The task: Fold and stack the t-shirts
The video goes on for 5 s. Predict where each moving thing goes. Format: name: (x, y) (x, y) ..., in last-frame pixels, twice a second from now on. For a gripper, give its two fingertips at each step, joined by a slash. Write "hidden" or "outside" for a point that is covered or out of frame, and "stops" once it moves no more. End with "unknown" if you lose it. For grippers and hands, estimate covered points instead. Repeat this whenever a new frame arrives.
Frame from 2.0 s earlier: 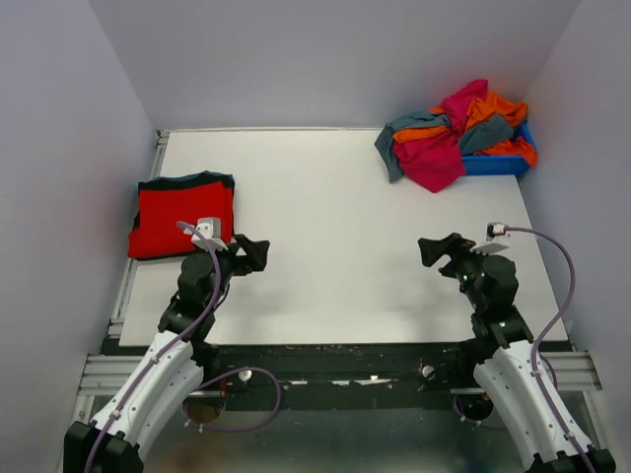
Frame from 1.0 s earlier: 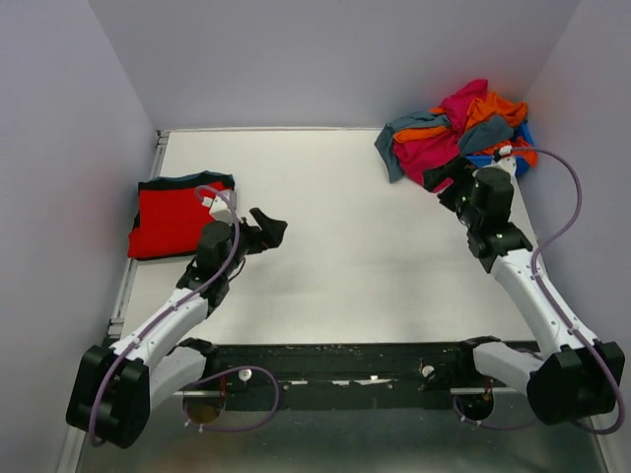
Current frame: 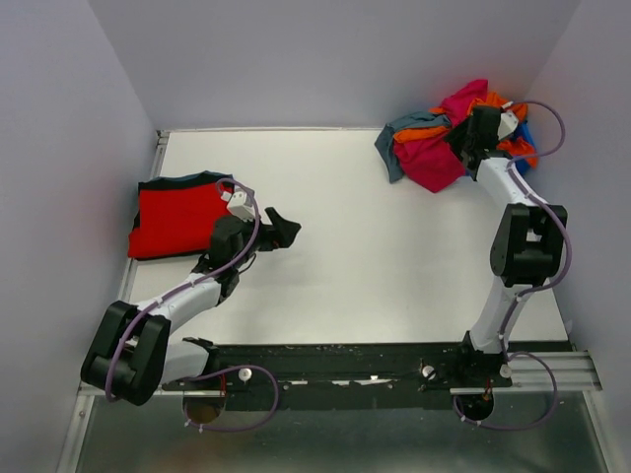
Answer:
magenta t-shirt: (442, 144) (442, 144) (452, 126) (449, 141) (411, 206) (374, 267) (367, 279) (367, 277) (353, 260) (344, 251) (344, 251)
robot's left gripper: (276, 226)/(299, 224) (278, 224)/(301, 223) (280, 225)/(303, 224) (284, 224)/(307, 225) (291, 223)/(314, 225) (298, 223)/(321, 227) (304, 226)/(328, 230) (305, 228)/(329, 233) (265, 216)/(293, 217) (265, 247)/(290, 244) (261, 269)/(286, 264)
robot's right gripper: (448, 136)/(460, 151) (449, 145)/(451, 148) (464, 117)/(464, 117) (515, 45)/(515, 45) (435, 108)/(435, 108) (386, 212)/(402, 215) (384, 251)/(401, 254) (374, 271)/(374, 271) (315, 196)/(318, 196) (349, 232)/(364, 232) (390, 287)/(402, 291)

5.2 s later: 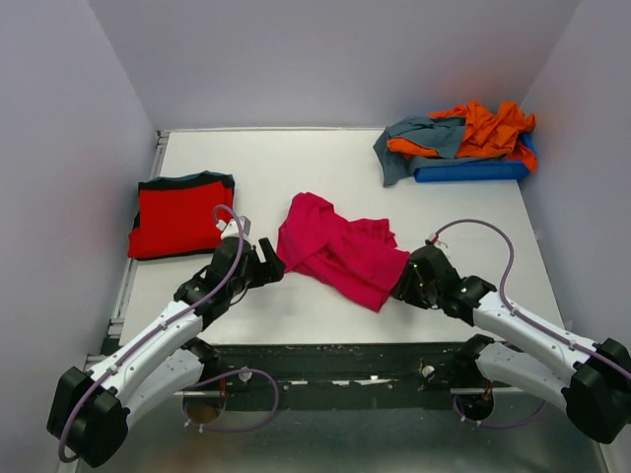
magenta t-shirt: (344, 251) (344, 251) (344, 251) (344, 251) (344, 251) (342, 250) (344, 248) (344, 213) (317, 172) (325, 219) (329, 112)
robot's left gripper: (260, 270)/(285, 265) (261, 273)/(286, 268) (263, 280)/(284, 275) (274, 273)/(286, 270) (281, 267)/(281, 267) (273, 253)/(273, 253) (259, 220)/(259, 220) (218, 114)/(218, 114) (129, 81)/(129, 81) (229, 84)/(229, 84) outside
robot's right gripper: (392, 291)/(403, 295) (394, 290)/(397, 292) (400, 271)/(400, 271) (392, 277)/(408, 283) (389, 287)/(403, 294) (393, 288)/(393, 288) (408, 243)/(408, 243) (431, 137)/(431, 137) (495, 139)/(495, 139) (421, 160)/(421, 160) (464, 62)/(464, 62)

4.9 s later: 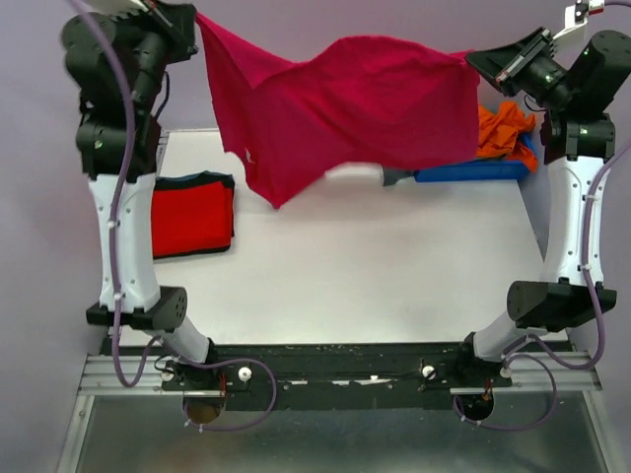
magenta t-shirt: (337, 105) (314, 161) (339, 218) (336, 227) (336, 225) (335, 212) stops
robot's left gripper: (189, 4)/(189, 4) (231, 142)/(231, 142) (234, 226)/(234, 226) (231, 237)/(231, 237) (235, 214)/(235, 214) (236, 177)/(236, 177) (242, 164)/(242, 164) (235, 162)/(235, 162) (236, 157)/(236, 157) (237, 174)/(254, 164) (233, 216)/(250, 205)
robot's right gripper: (464, 58)/(464, 58) (439, 170)/(439, 170) (453, 251)/(453, 251) (447, 273)/(447, 273) (443, 259)/(443, 259) (444, 227)/(444, 227) (442, 212)/(442, 212) (442, 209)/(442, 209) (441, 202)/(444, 207) (439, 235)/(444, 244) (436, 254)/(442, 264)

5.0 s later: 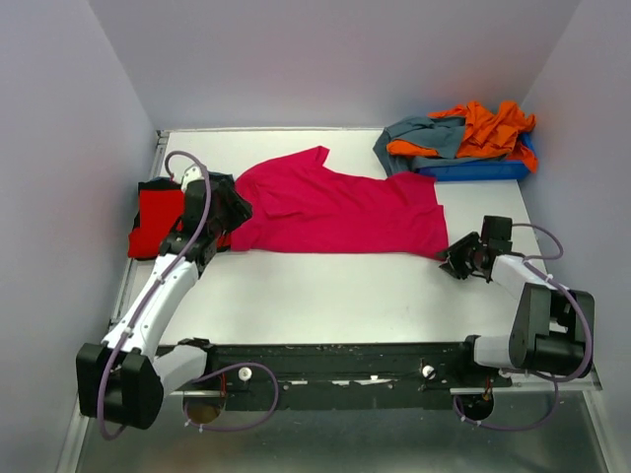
magenta t-shirt: (334, 208) (338, 209) (347, 214) (347, 215) (348, 217) stops
robot's left gripper: (233, 215)/(250, 204) (229, 240)/(245, 229) (239, 260)/(251, 249) (245, 258)/(247, 255) (228, 245)/(228, 245) (224, 273)/(239, 259) (233, 266)/(247, 252) (233, 261)/(247, 248) (233, 262)/(247, 248) (236, 265)/(249, 251) (240, 257)/(248, 247)
robot's right gripper: (436, 254)/(442, 265) (454, 254)/(454, 254) (462, 267)/(462, 267) (458, 267)/(458, 267) (468, 269)/(468, 269) (465, 266)/(474, 280) (458, 266)/(465, 280) (462, 254)/(469, 269) (464, 270)/(464, 270) (469, 262)/(469, 262) (463, 264)/(463, 264)

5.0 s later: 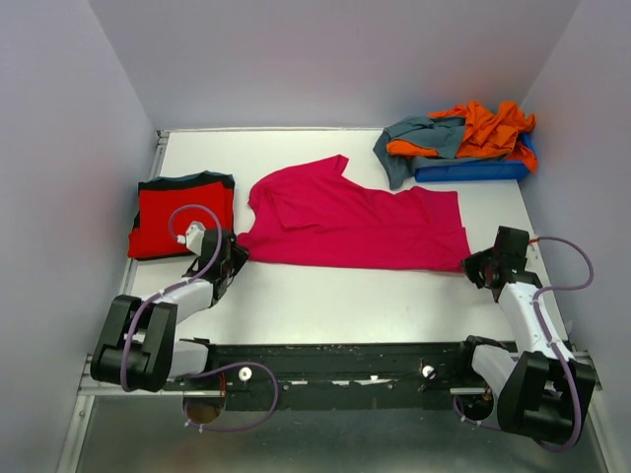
magenta t-shirt: (350, 221) (345, 220) (343, 230) (341, 207) (341, 175) (337, 178) (360, 118) (349, 171) (343, 212) (339, 245) (339, 245)
robot's left gripper: (241, 255)/(246, 248) (231, 230)/(231, 230) (222, 243)/(222, 243) (216, 197)/(216, 197) (167, 118)/(167, 118) (204, 82)/(204, 82) (205, 89)/(205, 89) (219, 218)/(219, 218) (220, 269)/(220, 269) (203, 279)/(220, 257) (222, 202)/(242, 187)
robot's right gripper: (463, 264)/(463, 264) (467, 259)/(467, 259) (467, 277)/(467, 277) (488, 212)/(488, 212) (538, 158)/(538, 158) (506, 128)/(506, 128) (514, 124)/(514, 124) (475, 233)/(475, 233) (469, 285)/(470, 287) (467, 266)/(480, 294) (471, 227)/(482, 241)

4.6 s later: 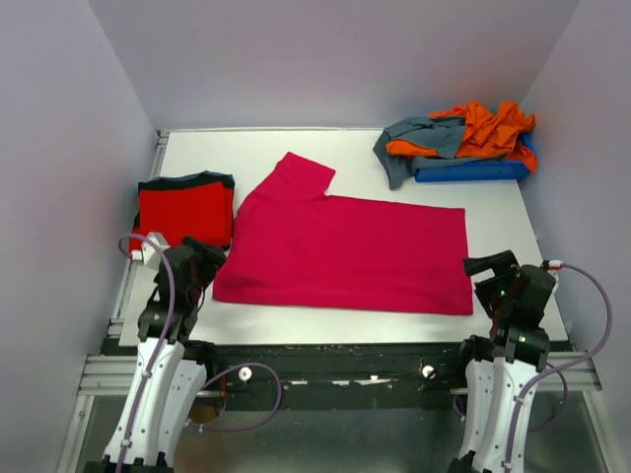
robot's left gripper: (201, 272)/(219, 249) (226, 193)/(245, 179) (254, 159)/(272, 148) (271, 158)/(283, 151) (286, 162)/(286, 162) (285, 161)/(285, 161) (280, 160)/(280, 160) stops
robot's right gripper: (467, 260)/(480, 287) (472, 224)/(482, 237) (463, 210)/(471, 221) (469, 204)/(477, 215) (468, 203)/(478, 213) (461, 205)/(471, 214) (460, 206)/(469, 214) stops

